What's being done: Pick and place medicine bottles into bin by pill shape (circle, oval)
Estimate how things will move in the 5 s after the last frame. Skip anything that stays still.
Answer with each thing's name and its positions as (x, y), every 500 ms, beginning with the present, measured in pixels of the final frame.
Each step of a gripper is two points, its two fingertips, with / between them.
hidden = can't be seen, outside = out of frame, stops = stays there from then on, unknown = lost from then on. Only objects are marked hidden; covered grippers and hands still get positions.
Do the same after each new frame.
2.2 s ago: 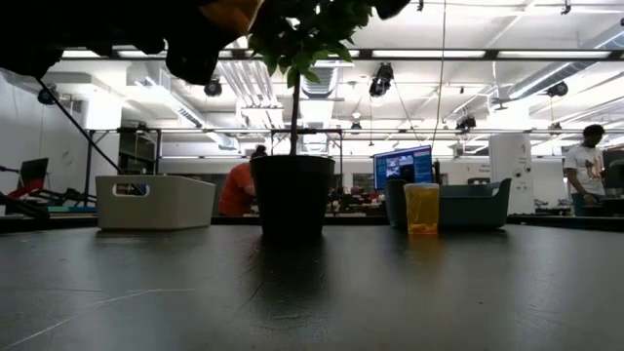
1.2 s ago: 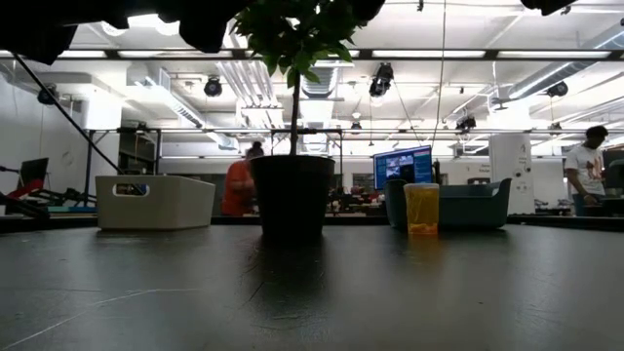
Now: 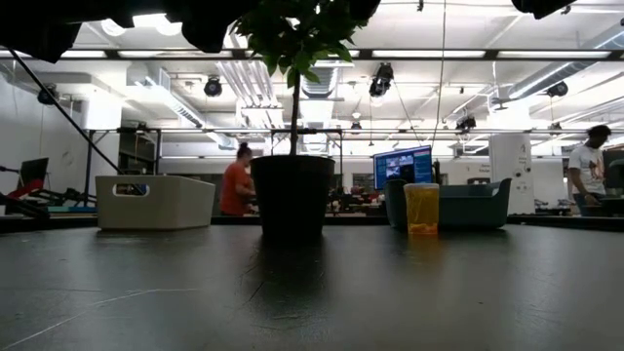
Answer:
amber pill bottle: hidden (265, 0) (293, 20) (318, 52) (332, 72) (333, 74) (333, 73) (299, 58) (211, 95) (179, 122) (170, 152)
left gripper: (273, 0)/(281, 0) (273, 0)/(281, 0) (273, 0)/(277, 15) (292, 1)/(288, 32) (324, 12)/(312, 50) (345, 27)/(331, 54) (344, 28)/(333, 49) (306, 15)/(305, 35) (221, 67)/(214, 76) (191, 104)/(176, 108) (185, 140)/(163, 140)
right gripper: (285, 0)/(290, 0) (285, 0)/(290, 0) (297, 0)/(300, 5) (318, 34)/(318, 46) (331, 54)/(329, 70) (331, 55)/(330, 72) (331, 53)/(330, 70) (335, 18)/(335, 47) (366, 12)/(359, 43) (375, 20)/(365, 49) (379, 32)/(368, 59)

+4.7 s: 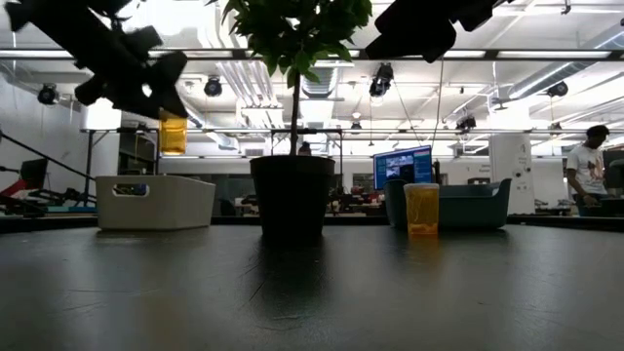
amber pill bottle: (174, 131) (168, 166) (166, 185) (167, 191) hidden hidden hidden hidden hidden hidden hidden
left gripper: (186, 116)/(168, 118) (184, 156)/(160, 155) (185, 178)/(162, 177) (192, 185)/(160, 185) (198, 175)/(169, 177) (209, 129)/(187, 138) (215, 83)/(200, 104) (214, 66)/(205, 91) (210, 68)/(203, 89) (205, 65)/(200, 83) (202, 64)/(199, 81)
right gripper: (375, 23)/(365, 52) (381, 38)/(370, 63) (382, 41)/(371, 66) (381, 38)/(370, 64) (383, 38)/(371, 64) (393, 43)/(382, 69) (429, 69)/(416, 105) (442, 101)/(437, 136) (418, 142)/(435, 152) (410, 155)/(435, 162) (406, 165)/(434, 171)

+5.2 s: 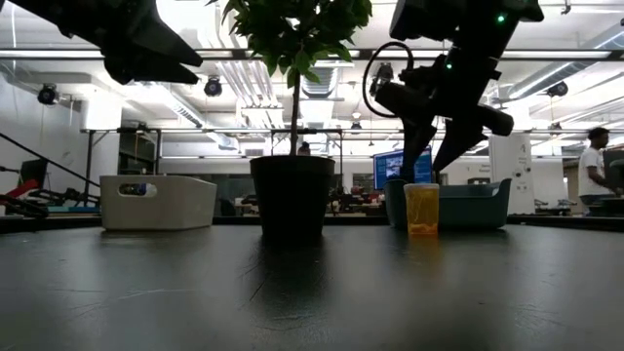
amber pill bottle: (422, 209) (422, 209) (422, 209) (422, 209) (423, 209) (424, 209) (425, 209) (417, 197) (372, 143) (301, 59) (293, 32)
left gripper: (202, 63)/(199, 81) (202, 63)/(199, 81) (202, 63)/(199, 81) (202, 63)/(199, 81) (202, 63)/(199, 81) (202, 63)/(199, 81) (202, 63)/(199, 81) (202, 63)/(199, 81) (203, 57)/(200, 77) (211, 4)/(214, 44) (255, 0)/(255, 2)
right gripper: (406, 166)/(434, 172) (404, 174)/(434, 179) (404, 175)/(434, 180) (404, 177)/(435, 182) (404, 185)/(437, 189) (405, 194)/(440, 197) (407, 199)/(441, 200) (401, 187)/(432, 187) (363, 126)/(386, 134) (303, 30)/(317, 53) (300, 0)/(300, 21)

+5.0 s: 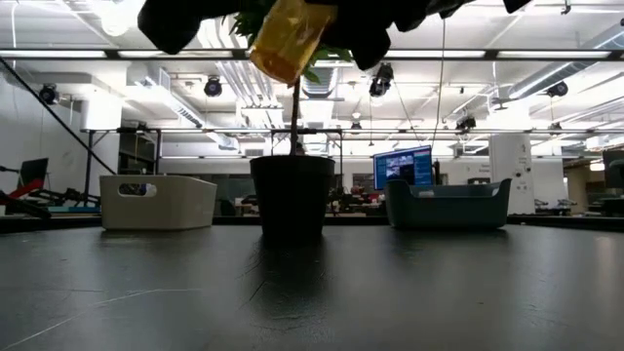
amber pill bottle: (293, 32) (282, 10) (277, 7) (266, 8) (184, 81) (133, 132) (137, 153) (137, 182) hidden hidden hidden
left gripper: (255, 0)/(255, 2) (281, 0)/(278, 12) (282, 0)/(280, 14) (267, 0)/(271, 17) (185, 80)/(175, 86) (137, 138)/(122, 131) (141, 160)/(125, 153) (142, 187)/(123, 182) (140, 174)/(119, 170) (138, 161)/(115, 158) (137, 147)/(111, 145)
right gripper: (300, 0)/(300, 21) (291, 0)/(291, 3) (289, 0)/(289, 0) (307, 0)/(301, 6) (387, 19)/(369, 51) (428, 32)/(406, 66) (442, 9)/(419, 37) (444, 18)/(423, 51) (447, 18)/(426, 55) (451, 19)/(429, 59) (454, 20)/(432, 62)

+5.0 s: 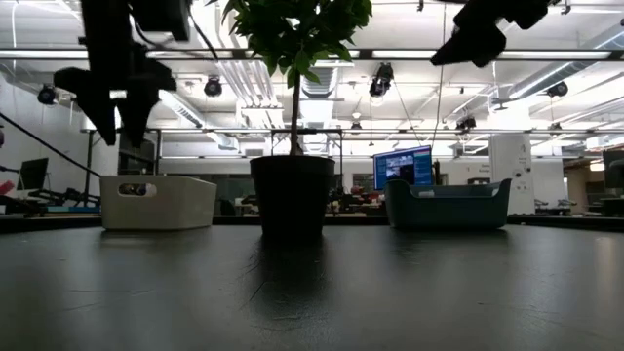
left gripper: (137, 147)/(111, 145) (162, 114)/(144, 118) (176, 100)/(157, 107) stops
right gripper: (454, 20)/(432, 62) (521, 83)/(521, 98) outside outside outside outside outside outside outside outside (485, 98)/(490, 94)

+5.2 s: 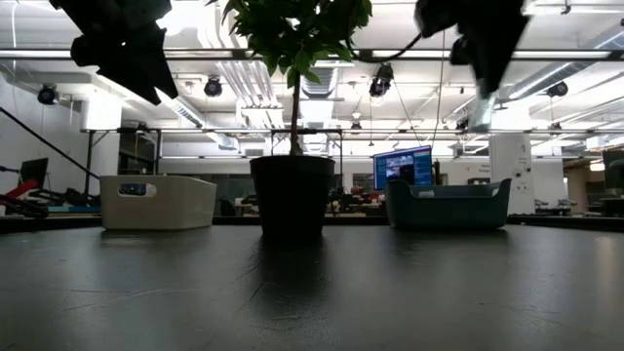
clear pill bottle: (483, 108) (458, 145) (451, 183) (447, 200) (445, 204) stops
left gripper: (175, 98)/(159, 104) (178, 100)/(162, 104) (178, 100)/(162, 104) (177, 102)/(161, 105) (177, 102)/(161, 105) (177, 102)/(162, 104) outside outside outside (129, 6)/(125, 8) (135, 16)/(131, 20)
right gripper: (485, 98)/(490, 94) (459, 139)/(462, 135) (452, 175)/(455, 171) (446, 190)/(448, 187) (442, 192)/(445, 188) (440, 193)/(445, 189) (436, 148)/(441, 145) (432, 91)/(437, 89) (434, 57)/(439, 56) (452, 63)/(456, 65) (466, 73)/(470, 76)

